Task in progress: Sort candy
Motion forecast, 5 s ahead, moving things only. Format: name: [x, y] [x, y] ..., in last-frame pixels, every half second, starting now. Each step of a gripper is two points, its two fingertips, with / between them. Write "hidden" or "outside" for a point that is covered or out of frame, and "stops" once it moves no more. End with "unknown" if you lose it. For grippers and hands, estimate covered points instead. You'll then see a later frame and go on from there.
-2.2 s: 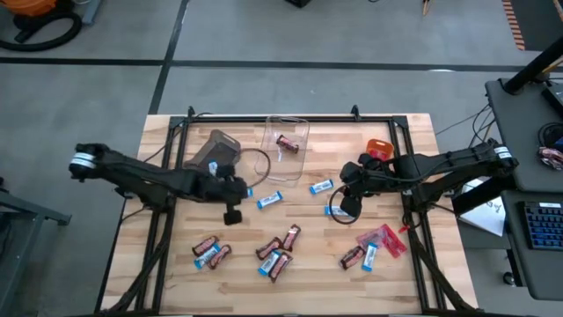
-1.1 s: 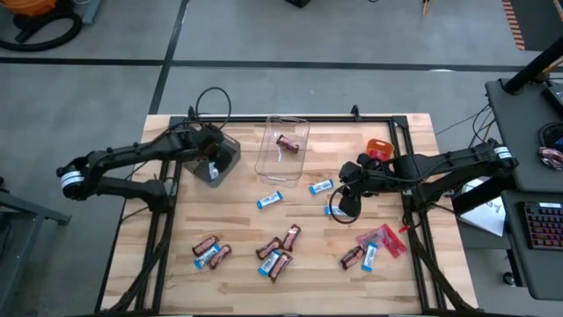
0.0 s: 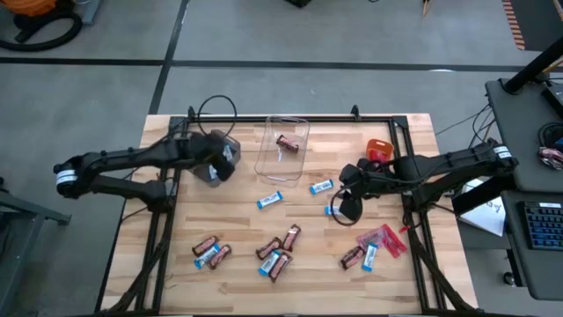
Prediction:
brown candy bar: [353, 257] [353, 257] hidden hidden hidden hidden hidden hidden hidden hidden [289, 170]
robot's left gripper: [222, 153]/[227, 157] [238, 173]/[241, 178] [238, 179]/[242, 185] [241, 181]/[244, 187] [242, 181]/[245, 187] [242, 181]/[245, 187] [241, 180]/[244, 186] [241, 180]/[244, 186] [241, 180]/[244, 186] [241, 180]/[244, 186] [239, 187]/[241, 193]
robot's right gripper: [338, 196]/[341, 189] [340, 227]/[341, 219] [348, 252]/[348, 243] [357, 264]/[355, 255] [356, 262]/[355, 254] [356, 262]/[355, 257] [354, 266]/[350, 249] [354, 263]/[351, 249] [350, 260]/[348, 253] [325, 233]/[324, 229] [283, 164]/[284, 160]

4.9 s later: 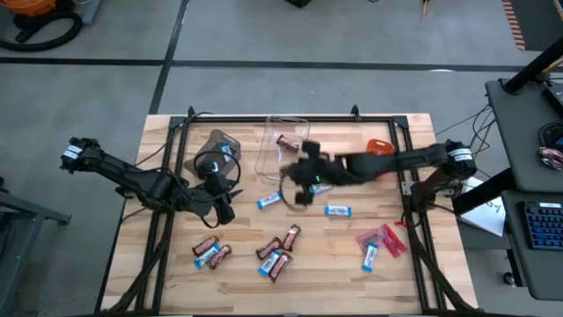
brown candy bar: [291, 173] [281, 154] [276, 161] stops
robot's left gripper: [239, 183]/[242, 190] [236, 198]/[238, 205] [236, 199]/[238, 206] [243, 203]/[244, 209] [255, 206]/[257, 215] [257, 208]/[259, 218] [263, 210]/[265, 219] [265, 201]/[268, 209] [264, 199]/[268, 206] [267, 205]/[268, 207] [265, 200]/[265, 203]
robot's right gripper: [288, 172]/[288, 168] [278, 148]/[279, 145] [277, 152]/[280, 143] [281, 155]/[284, 145] [296, 184]/[297, 174] [314, 213]/[313, 203] [316, 228]/[315, 218] stops

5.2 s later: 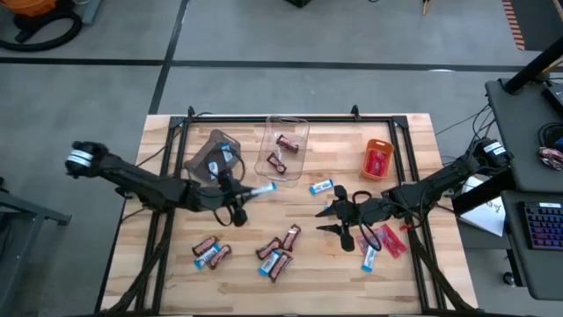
blue and white candy bar: [262, 189] hidden hidden hidden hidden hidden [208, 165] stops
robot's left gripper: [256, 190]/[257, 192] [215, 153]/[216, 155] [205, 151]/[207, 153] [206, 155]/[208, 157] [205, 155]/[208, 157] [205, 154]/[209, 158] [213, 148]/[218, 153] [231, 161]/[235, 166] [244, 197]/[246, 205] [251, 204]/[254, 212] [254, 206]/[256, 214]
robot's right gripper: [316, 227]/[316, 217] [316, 227]/[316, 217] [316, 227]/[316, 217] [316, 227]/[316, 217] [316, 227]/[316, 217] [316, 227]/[316, 217] [316, 227]/[316, 217] [316, 228]/[315, 218] [306, 230]/[306, 220] [299, 238]/[297, 225] [297, 239]/[295, 227]

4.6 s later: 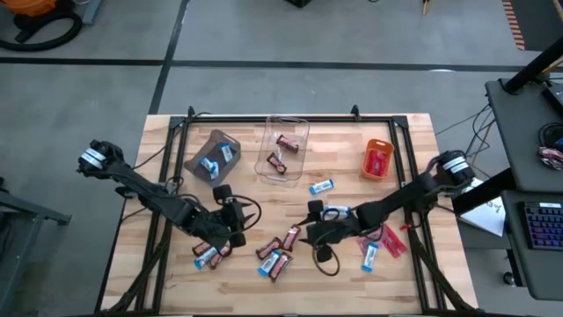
brown candy bar: [291, 238] [291, 238] [289, 237] [289, 237] [286, 238] [285, 239] [286, 237] [278, 200] [273, 160] [278, 151] [280, 153]
robot's left gripper: [252, 206]/[254, 213] [254, 206]/[257, 214] [255, 206]/[257, 213] [254, 206]/[257, 213] [255, 206]/[257, 213] [255, 206]/[257, 213] [254, 204]/[257, 211] [249, 199]/[251, 207] [237, 192]/[239, 200] stops
robot's right gripper: [298, 239]/[296, 226] [297, 237]/[295, 225] [296, 233]/[295, 225] [296, 229]/[293, 219] [291, 238]/[286, 229] [289, 236]/[288, 234] [291, 233]/[291, 233] [280, 205]/[280, 205] [279, 162]/[279, 162] [288, 149]/[288, 149] [287, 152]/[290, 148]

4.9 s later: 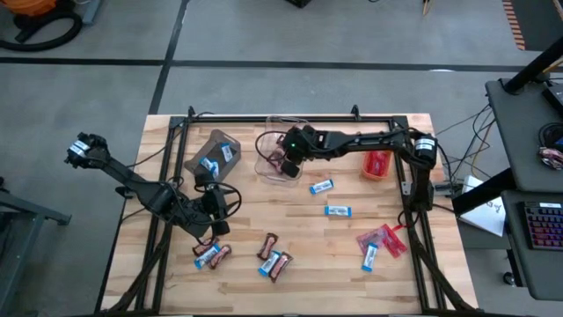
pink candy packet: [371, 239] [371, 239] [371, 239] [371, 239] hidden hidden hidden hidden [343, 226] [343, 226] hidden
robot's right gripper: [288, 152]/[290, 149] [288, 152]/[291, 146] [319, 189]/[319, 182] [353, 223]/[353, 214] [382, 239]/[381, 230] [378, 244]/[377, 236] [372, 236]/[372, 234] [361, 231]/[361, 231] [346, 222]/[346, 222] [345, 231]/[346, 222] [349, 236]/[348, 223]

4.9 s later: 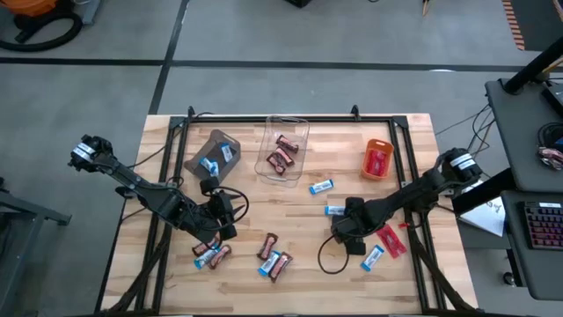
pink candy packet: hidden hidden [338, 220] [352, 177] [372, 158] stops
robot's left gripper: [242, 197]/[244, 204] [242, 197]/[244, 204] [241, 197]/[244, 204] [241, 197]/[244, 204] [241, 197]/[244, 204] [241, 197]/[244, 204] [241, 197]/[244, 204] [241, 197]/[244, 204] [245, 209]/[247, 217] [254, 233]/[257, 239] [262, 237]/[266, 244]
robot's right gripper: [348, 237]/[348, 222] [348, 230]/[348, 228] [338, 226]/[338, 226] [368, 160]/[368, 160] [380, 151]/[380, 151] [375, 150]/[375, 150] [372, 150]/[379, 150] [365, 151]/[376, 149] [336, 177]/[344, 169] [329, 205]/[335, 195] [330, 205]/[336, 194]

